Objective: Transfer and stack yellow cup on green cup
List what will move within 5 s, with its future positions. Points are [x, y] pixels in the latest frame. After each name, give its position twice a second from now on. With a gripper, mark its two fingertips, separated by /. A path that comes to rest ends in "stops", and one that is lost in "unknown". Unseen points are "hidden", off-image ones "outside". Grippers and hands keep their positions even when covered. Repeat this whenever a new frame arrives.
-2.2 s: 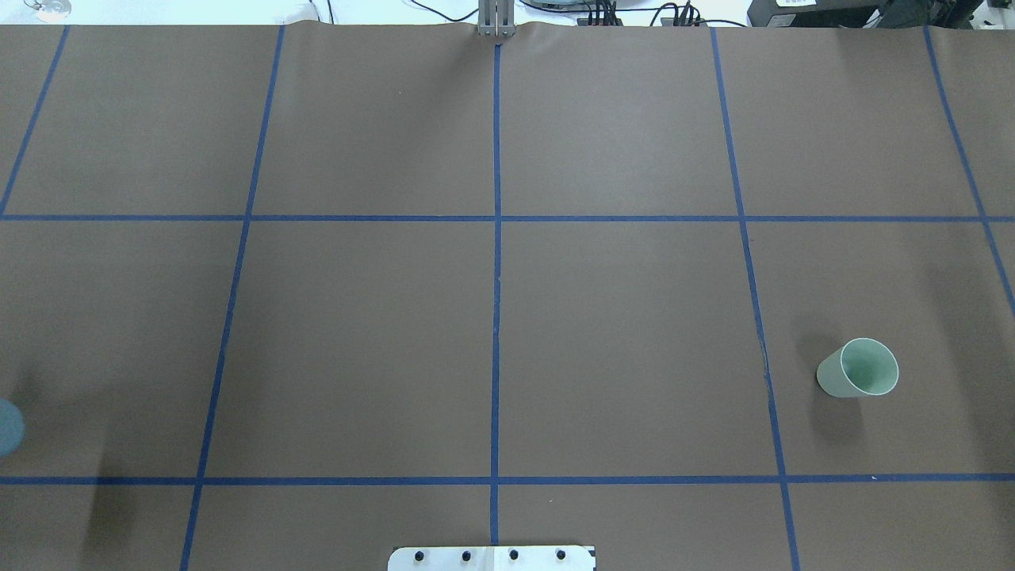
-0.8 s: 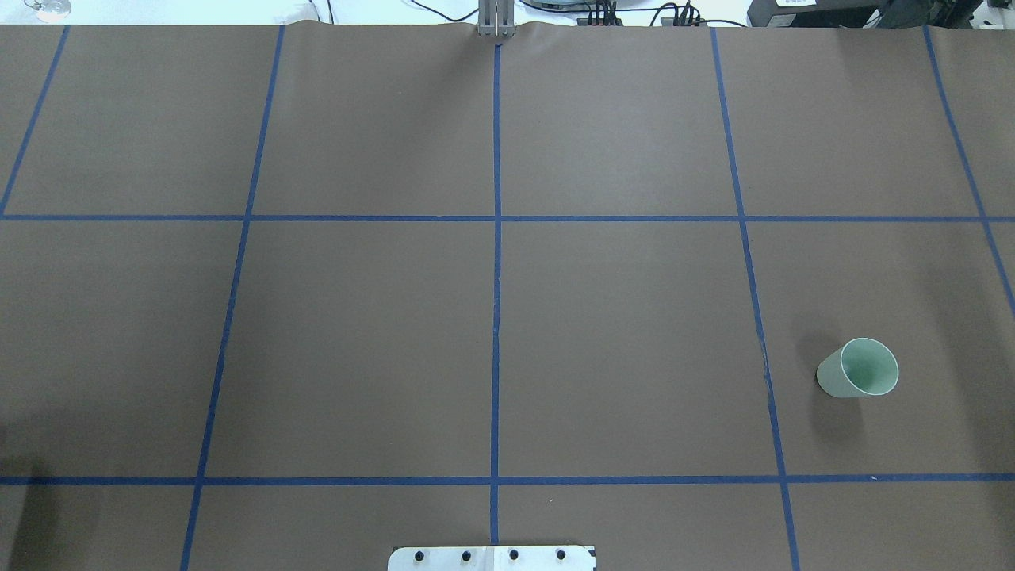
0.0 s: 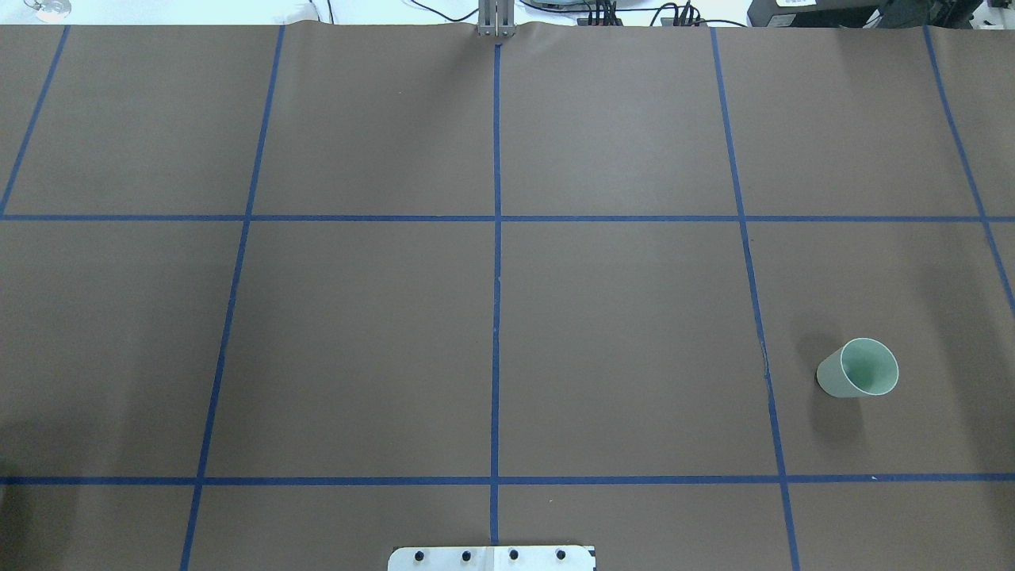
yellow cup: hidden hidden hidden hidden hidden [108, 68] [205, 124] [322, 191] [397, 243] [452, 283] [482, 299]
robot's left gripper: outside outside outside outside outside [76, 69]/[127, 74] [207, 90]/[246, 103] [331, 181]/[362, 201] [401, 230]/[430, 254] [450, 266]/[478, 293] [514, 292]/[544, 319]
robot's right gripper: outside outside outside outside outside outside outside [815, 194]/[868, 194] [641, 212]/[696, 213] [590, 214]/[644, 221] [569, 228]/[626, 236]

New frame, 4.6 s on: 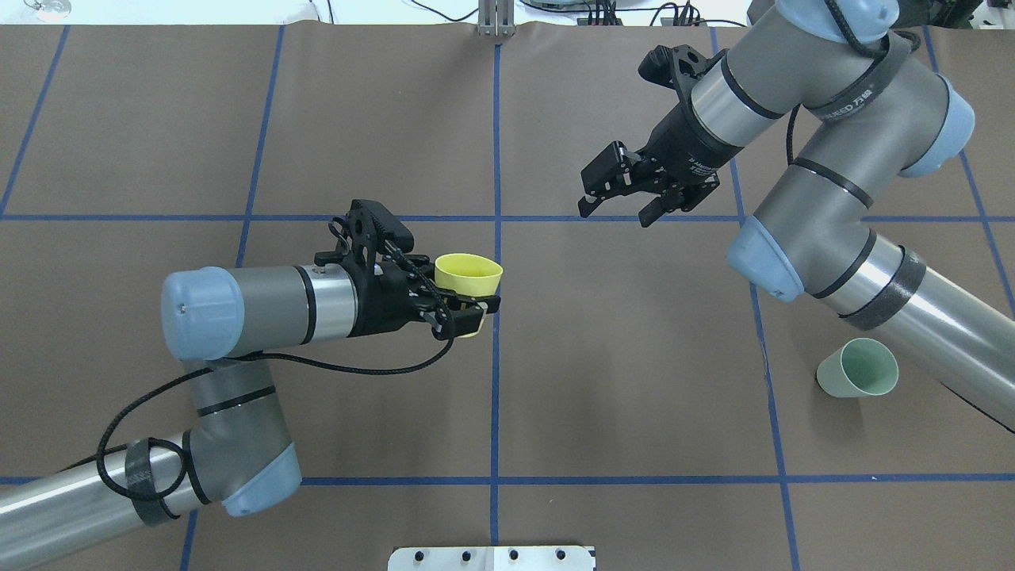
yellow cup: [466, 293] [488, 300] [509, 307] [526, 312] [531, 309] [536, 306] [539, 305] [539, 305] [545, 301] [560, 291] [608, 231]
robot's left gripper: [468, 276]/[497, 303] [520, 293]/[551, 320] [525, 293]/[556, 320] [531, 295]/[562, 322] [543, 295]/[575, 322] [543, 290]/[575, 317] [542, 286]/[574, 313] [542, 286]/[574, 312] [545, 285]/[578, 312] [535, 281]/[580, 314] [525, 263]/[571, 293]
robot's right gripper: [584, 213]/[639, 222] [564, 237]/[620, 245] [551, 255]/[607, 261] [546, 263]/[598, 269] [540, 275]/[593, 280] [543, 282]/[589, 287] [550, 297]/[576, 299] [551, 300]/[571, 302] [557, 300]/[566, 301] [568, 293]/[572, 293] [619, 228]/[623, 229]

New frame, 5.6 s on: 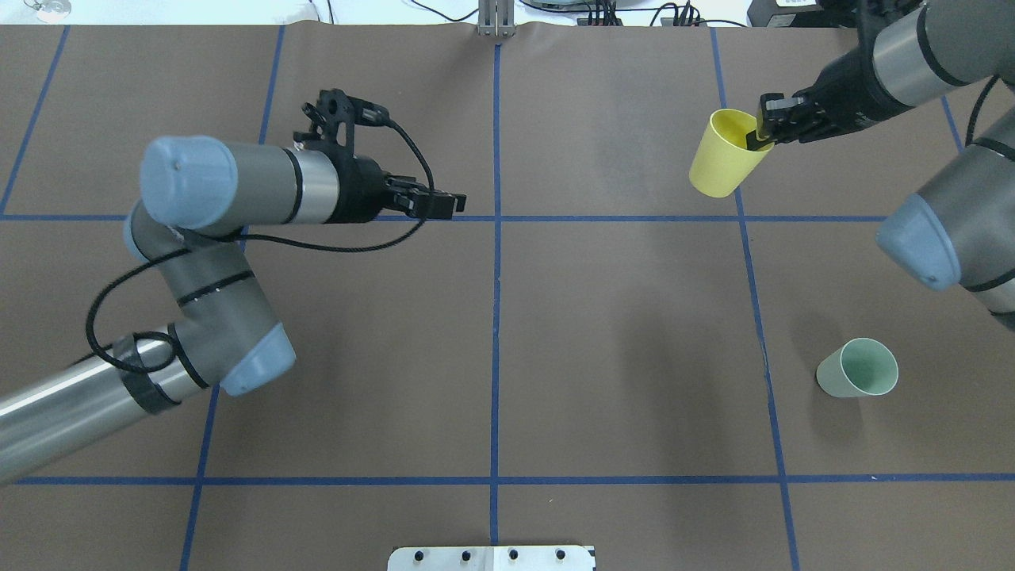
yellow cup: [728, 152] [829, 229] [876, 294] [890, 327] [890, 337] [887, 343] [866, 365] stops
robot's left gripper: [412, 183]/[458, 200] [244, 89]/[292, 98] [139, 77]/[188, 90] [119, 74]/[168, 87] [117, 74]/[167, 87] [114, 72]/[163, 84] [110, 69]/[159, 81] [49, 54]/[101, 71] outside outside outside
robot's right gripper: [753, 146]/[756, 147] [863, 216]/[866, 215] [900, 290]/[903, 290] [910, 314]/[913, 314] [910, 324]/[914, 323] [906, 330]/[910, 329] [887, 332]/[913, 327] [904, 323]/[968, 309] outside outside outside

